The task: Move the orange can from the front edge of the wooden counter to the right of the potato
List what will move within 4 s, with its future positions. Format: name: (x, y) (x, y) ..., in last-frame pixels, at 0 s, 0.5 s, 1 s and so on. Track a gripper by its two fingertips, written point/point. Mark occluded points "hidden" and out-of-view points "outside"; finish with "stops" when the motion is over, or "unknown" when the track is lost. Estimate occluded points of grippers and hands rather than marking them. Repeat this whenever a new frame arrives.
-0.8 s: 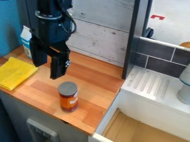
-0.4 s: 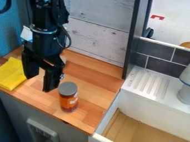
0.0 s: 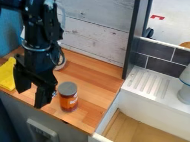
orange can with grey lid: (68, 97) (68, 97) (68, 97) (73, 90) (79, 78) (81, 73) stops
black robot gripper: (23, 92)/(39, 107) (38, 103)/(54, 118) (42, 97)/(58, 108) (55, 88)/(71, 97) (66, 72)/(81, 78) (66, 62)/(81, 68) (46, 54)/(62, 61) outside outside

